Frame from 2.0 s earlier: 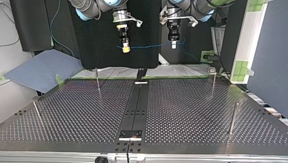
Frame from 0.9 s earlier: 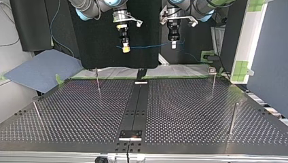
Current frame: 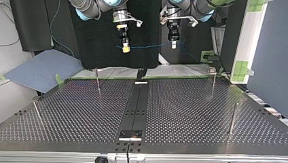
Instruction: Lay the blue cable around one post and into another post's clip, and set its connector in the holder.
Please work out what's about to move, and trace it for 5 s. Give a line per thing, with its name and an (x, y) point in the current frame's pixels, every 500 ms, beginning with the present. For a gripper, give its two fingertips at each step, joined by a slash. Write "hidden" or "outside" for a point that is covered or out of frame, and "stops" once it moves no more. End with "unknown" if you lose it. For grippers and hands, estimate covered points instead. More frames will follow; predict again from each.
blue cable: (161, 45) (161, 45) (161, 45) (162, 42) (164, 40) (163, 39) (161, 40) (161, 45) (160, 53) (164, 61) (182, 70)
left gripper: (126, 51)/(126, 48) (126, 51)/(126, 48) (126, 51)/(126, 48) (126, 51)/(126, 48) (129, 45)/(129, 42) (127, 43)/(127, 40) (124, 48)/(124, 44) (126, 56)/(126, 52) (124, 68)/(124, 63) (121, 76)/(122, 71) (129, 83)/(130, 78)
right gripper: (174, 48)/(174, 45) (174, 48)/(174, 45) (174, 48)/(174, 45) (175, 45)/(174, 42) (175, 44)/(174, 41) (175, 44)/(174, 41) (173, 43)/(172, 40) (181, 45)/(180, 42) (185, 51)/(185, 47) (193, 62)/(192, 58) (214, 73)/(212, 69)

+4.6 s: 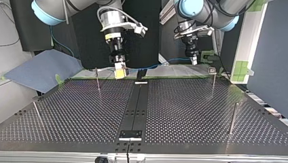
blue cable: (165, 63) (187, 72) (209, 81) (217, 93) (224, 103) (226, 114) (225, 116) (223, 116) (221, 116) (218, 117) (214, 119)
left gripper: (120, 77)/(121, 73) (132, 84)/(132, 79) (143, 91)/(143, 86) (148, 101)/(147, 95) (155, 107)/(153, 102) (158, 118)/(157, 113) (155, 120)/(154, 115) (151, 120)/(150, 115) (147, 119)/(147, 114) (141, 116)/(141, 112) (135, 112)/(135, 108)
right gripper: (195, 64)/(194, 60) (219, 75)/(217, 71) (244, 86)/(241, 82) (269, 101)/(264, 97) (285, 119)/(284, 116) (287, 129)/(287, 126) (279, 128)/(278, 125) (268, 123)/(266, 121) (257, 119)/(255, 117) (251, 118)/(249, 117) (245, 119)/(243, 118)

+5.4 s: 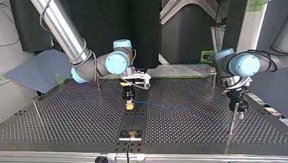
blue cable: (211, 119) (208, 118) (204, 116) (201, 112) (196, 109) (191, 105) (187, 105) (185, 102) (184, 98) (184, 96) (186, 95)
left gripper: (130, 109)/(130, 104) (127, 106)/(127, 102) (125, 100)/(125, 97) (118, 94)/(119, 90) (108, 89)/(108, 86) (90, 84)/(92, 81) (77, 77)/(79, 75) (68, 69)/(70, 67) (64, 59)/(66, 57) (66, 57)/(67, 55) (71, 61)/(72, 59)
right gripper: (242, 119)/(240, 118) (243, 117)/(241, 116) (242, 114)/(237, 113) (234, 112)/(225, 110) (226, 107)/(215, 104) (225, 106)/(214, 104) (224, 107)/(214, 105) (224, 107)/(214, 105) (224, 107)/(214, 105) stops

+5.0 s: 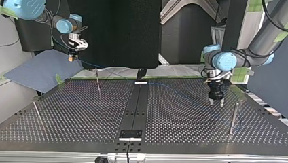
left gripper: (71, 61)/(72, 59) (74, 62)/(76, 59) (72, 59)/(74, 57) (73, 59)/(75, 57) (74, 59)/(76, 57) (75, 60)/(77, 58) (76, 60)/(78, 58) (77, 60)/(78, 58) stops
right gripper: (222, 107)/(212, 105) (220, 107)/(211, 104) (220, 106)/(211, 104) (222, 99)/(212, 97) (226, 94)/(215, 91) (230, 89)/(219, 86) (248, 95)/(234, 92) (272, 105)/(252, 101) (286, 118)/(261, 111) (278, 123)/(256, 114) (264, 111)/(246, 104)

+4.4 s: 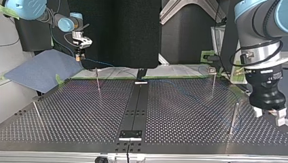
right gripper: (281, 125)/(258, 116) (267, 114)/(248, 106) (252, 103)/(238, 97) (244, 94)/(234, 88) (243, 85)/(234, 81) (243, 81)/(234, 77) (243, 80)/(234, 76) (243, 80)/(234, 76) (241, 82)/(232, 77) (232, 84)/(224, 79) (207, 81)/(204, 75)

